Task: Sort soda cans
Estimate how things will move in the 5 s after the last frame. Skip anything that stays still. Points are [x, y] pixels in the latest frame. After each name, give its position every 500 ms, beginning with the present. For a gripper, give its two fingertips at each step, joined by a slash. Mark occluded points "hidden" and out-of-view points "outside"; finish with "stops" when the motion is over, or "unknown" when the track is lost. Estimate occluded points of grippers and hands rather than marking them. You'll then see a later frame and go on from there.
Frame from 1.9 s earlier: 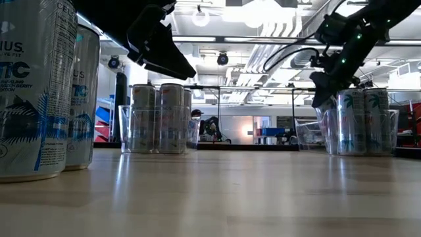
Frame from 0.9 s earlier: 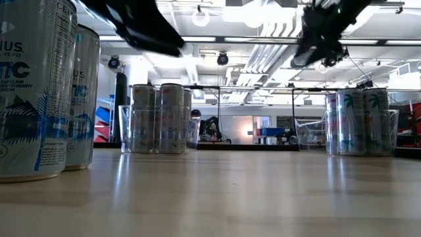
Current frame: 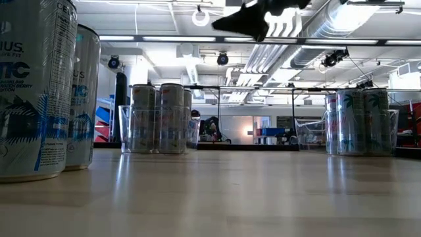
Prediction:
white and blue Celsius can: [71, 97] [88, 97] [95, 97] [95, 97] [95, 97] [96, 97] [103, 97] [110, 98] [111, 99] [111, 99] [195, 72]
robot's left gripper: [54, 78]/[27, 62] [89, 105]/[77, 94] [125, 93]/[127, 84] [114, 33]/[113, 20] [90, 62]/[76, 44] [88, 83]/[74, 68] [91, 93]/[79, 83] [101, 95]/[92, 86] [100, 98]/[90, 92] [115, 94]/[115, 94] [116, 87]/[118, 85]
robot's right gripper: outside/[211, 26] [162, 29]/[172, 55] [119, 14]/[135, 44] outside/[113, 33] [85, 15]/[106, 47] [87, 13]/[107, 40] [78, 13]/[103, 44] [79, 18]/[105, 46] [89, 8]/[112, 37] [94, 24]/[113, 52] [104, 51]/[123, 65]

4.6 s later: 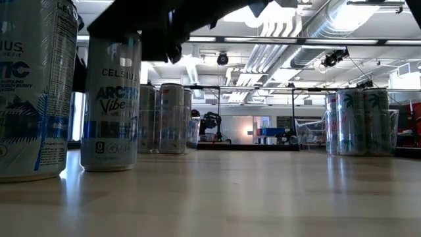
white and blue Celsius can: [111, 99] [216, 65] [320, 30] [404, 3] hidden hidden hidden hidden [413, 53] hidden hidden
robot's left gripper: [116, 92]/[116, 92] [116, 87]/[118, 83] [112, 84]/[113, 79] [112, 84]/[114, 78] [112, 85]/[114, 77] [117, 85]/[123, 76] [118, 83]/[124, 74] [119, 84]/[124, 75] [119, 84]/[124, 75] [119, 84]/[124, 75] [124, 75]/[127, 64]
robot's right gripper: [91, 31]/[111, 57] [115, 51]/[134, 64] outside outside outside outside outside outside outside outside outside

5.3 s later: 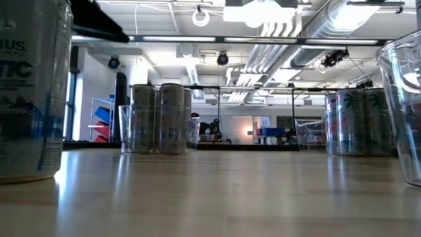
white and blue Celsius can: [28, 84] [28, 84] [39, 86] [67, 90] [95, 94] [132, 63] [275, 18] hidden hidden hidden hidden
robot's left gripper: [130, 39]/[123, 31] [82, 1]/outside outside [41, 71]/[2, 24] [81, 95]/[70, 67] [82, 90]/[68, 60] [76, 88]/[57, 57] [93, 91]/[84, 65] [106, 95]/[102, 70] stops
robot's right gripper: outside outside outside outside/[86, 33] [43, 4]/[72, 42] [70, 30]/[92, 53] outside outside outside outside outside

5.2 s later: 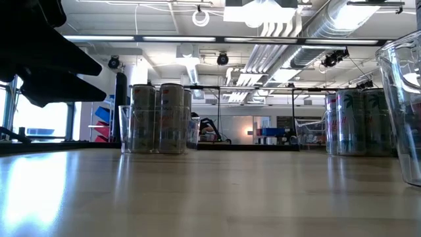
white and blue Celsius can: [419, 72] [419, 72] [419, 72] [419, 72] [419, 72] [418, 74] [417, 76] [416, 78] stops
robot's left gripper: [106, 95]/[101, 70] [106, 95]/[101, 70] [106, 95]/[101, 70] [105, 95]/[100, 70] [121, 68]/[107, 37] [141, 55]/[131, 27] [199, 11]/outside [215, 11]/outside [215, 3]/outside [212, 2]/outside [170, 6]/outside

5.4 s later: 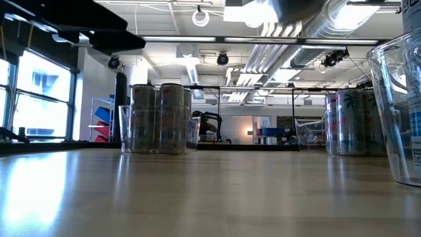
white and blue Celsius can: [299, 4] [220, 56] [198, 89] [205, 98] stops
robot's left gripper: [146, 43]/[129, 26] [132, 46]/[112, 27] [131, 47]/[114, 25] [131, 48]/[114, 26] [130, 52]/[114, 29] [129, 51]/[112, 28] [129, 51]/[112, 29] [129, 51]/[112, 28] stops
robot's right gripper: outside [150, 19]/[158, 42] [170, 54]/[178, 73] [170, 53]/[179, 80] [186, 16]/[194, 46] outside/[322, 5] outside outside outside outside outside

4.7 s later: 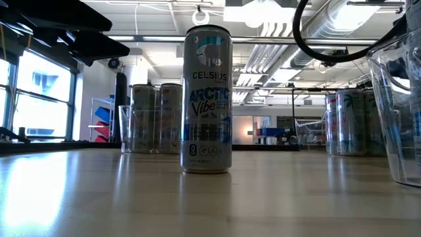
white and blue Celsius can: [416, 80] [396, 84] [349, 90] [306, 97] stops
white and blue Celsius can: [207, 99] [207, 99] [207, 99] [207, 99] [207, 99] [207, 99] [207, 99] [208, 99] [213, 100] stops
white and blue Celsius can: hidden hidden [401, 82] [351, 83] stops
clear plastic bin: [400, 109] [390, 110] [368, 112] [347, 116] stops
robot's left gripper: [129, 50]/[113, 26] [130, 50]/[113, 25] [130, 49]/[113, 25] [130, 50]/[113, 25] [128, 51]/[112, 29] [121, 58]/[100, 41] [159, 71]/[150, 54] [200, 56]/[197, 33] [210, 82]/[215, 66] [223, 91]/[227, 76] [224, 88]/[225, 77]
robot's right gripper: outside outside [407, 132]/[407, 132] [380, 133]/[378, 133] [380, 117]/[365, 119] [379, 65]/[366, 71] [323, 28]/[322, 43] outside outside/[238, 4] outside/[224, 11] [205, 14]/[210, 39]

